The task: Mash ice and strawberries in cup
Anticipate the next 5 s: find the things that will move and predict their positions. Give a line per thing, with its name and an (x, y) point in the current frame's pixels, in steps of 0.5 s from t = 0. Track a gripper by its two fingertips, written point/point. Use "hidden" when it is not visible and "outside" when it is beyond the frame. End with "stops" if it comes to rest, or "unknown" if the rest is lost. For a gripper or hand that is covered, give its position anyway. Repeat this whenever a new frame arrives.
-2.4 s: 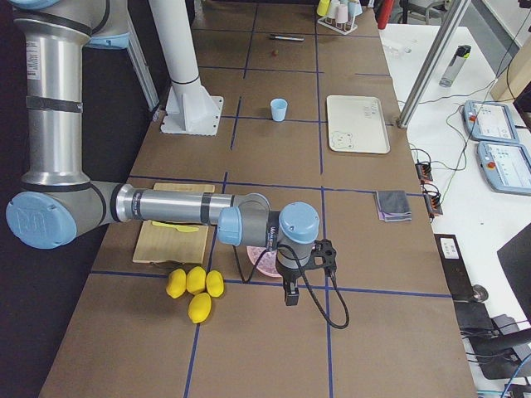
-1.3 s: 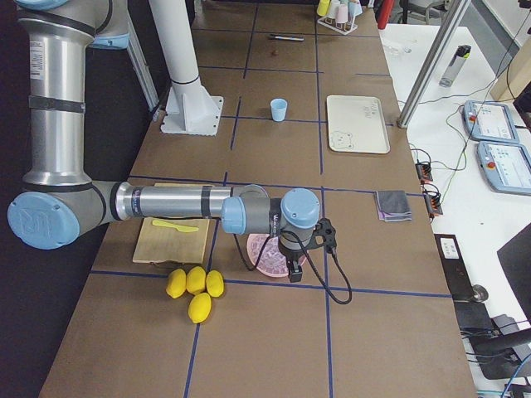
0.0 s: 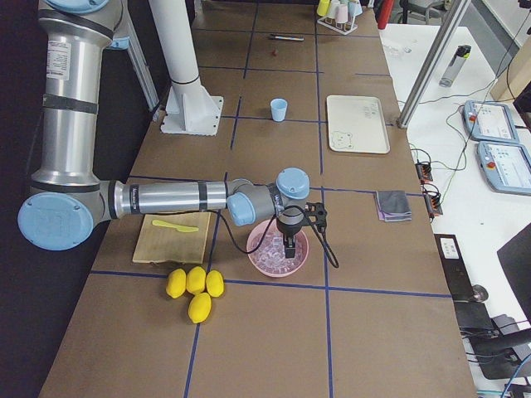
clear ice cube: (287, 259) (287, 259) (287, 257) (289, 253) (290, 249) (293, 228) (298, 194) (302, 160) (294, 139) (286, 117) (280, 102)
robot's right gripper: (286, 232)/(288, 256) (284, 237)/(286, 259) (282, 241)/(285, 261) (283, 244)/(285, 257) (285, 246)/(286, 252) (296, 226)/(298, 233) (302, 191)/(303, 198) (300, 158)/(302, 164) (294, 121)/(294, 125) (287, 98)/(286, 102) (279, 101)/(279, 104)

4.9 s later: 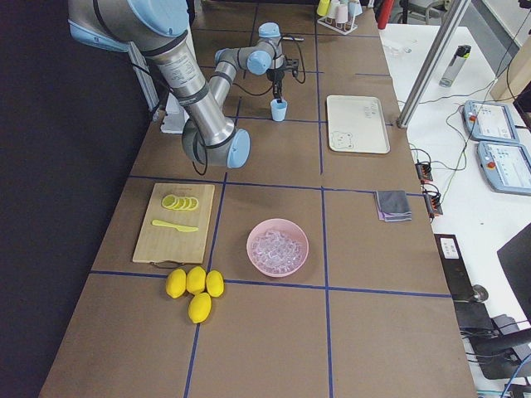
robot's right gripper: (281, 99)/(280, 103) (278, 102)/(277, 105) (277, 98)/(276, 108) (287, 95)/(286, 108) (297, 118)/(300, 132) (301, 162)/(310, 180) (282, 206)/(294, 227) (277, 232)/(289, 254) (275, 243)/(287, 264) (273, 243)/(284, 262) (267, 248)/(276, 264)

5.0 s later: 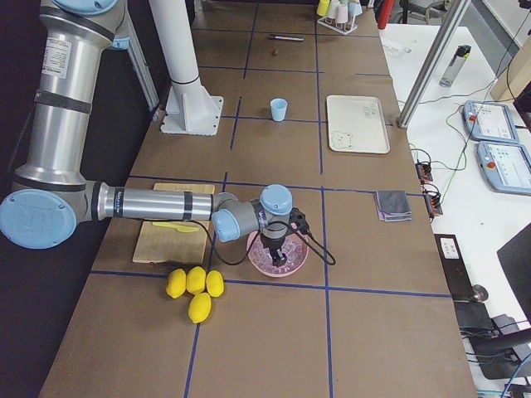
clear ice cube: (280, 263) (279, 259) (281, 242) (288, 201) (295, 159) (288, 123) (281, 103) (278, 102) (275, 100) hidden hidden
robot's right gripper: (267, 248)/(276, 264) (268, 254)/(272, 260) (273, 242)/(276, 248) (287, 202)/(287, 208) (296, 153)/(295, 158) (288, 114)/(288, 118) (279, 97)/(278, 100) (277, 97)/(276, 100) (276, 99)/(275, 102) (277, 95)/(274, 104) (283, 94)/(281, 106)

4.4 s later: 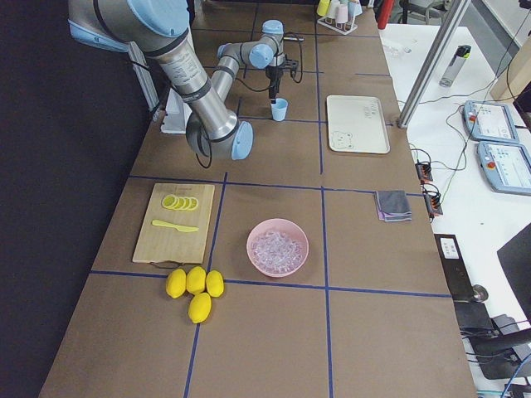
robot's right gripper: (277, 96)/(274, 104) (282, 93)/(280, 105) (289, 106)/(289, 121) (287, 145)/(292, 163) (278, 192)/(289, 212) (273, 223)/(286, 244) (265, 239)/(276, 260) (266, 239)/(276, 259) (269, 235)/(277, 252) (267, 235)/(275, 253) (266, 238)/(274, 254)

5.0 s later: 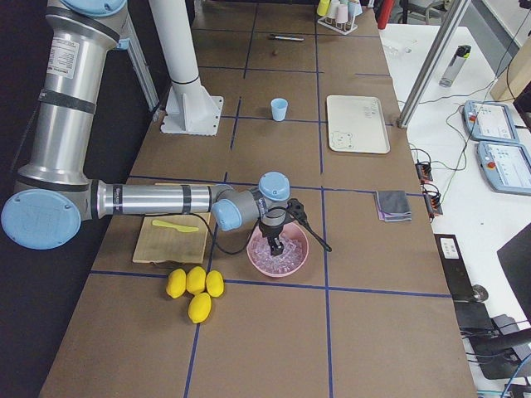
clear ice cube: (275, 253) (275, 253) (275, 253) (275, 252) (277, 239) (285, 206) (292, 174) (288, 138) (282, 103) stops
robot's right gripper: (266, 238)/(274, 254) (266, 239)/(274, 254) (266, 241)/(273, 256) (267, 247)/(270, 253) (269, 242)/(272, 248) (275, 215)/(277, 221) (291, 174)/(292, 180) (294, 129)/(293, 134) (285, 101)/(284, 105) (283, 93)/(282, 97) (281, 98)/(280, 101)

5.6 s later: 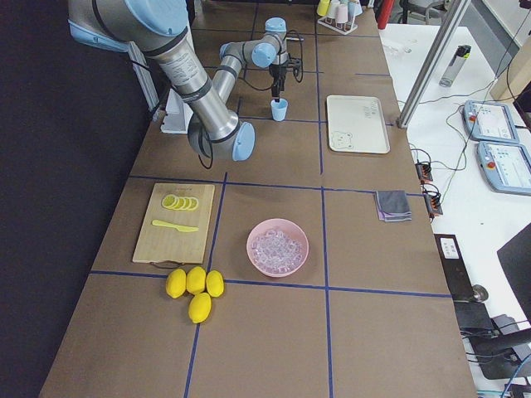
robot's left gripper: (293, 2)/(290, 8) (294, 2)/(290, 8) (295, 2)/(292, 8) (297, 2)/(294, 7) (299, 1)/(295, 7) (303, 1)/(298, 6) (304, 0)/(300, 6) (306, 3)/(301, 9) (300, 14)/(297, 20) (289, 25)/(287, 32) (282, 37)/(279, 44)
robot's right gripper: (282, 94)/(278, 103) (293, 92)/(291, 105) (312, 111)/(314, 127) (312, 157)/(321, 177) (284, 216)/(296, 240) (259, 246)/(267, 274) (256, 253)/(261, 282) stops

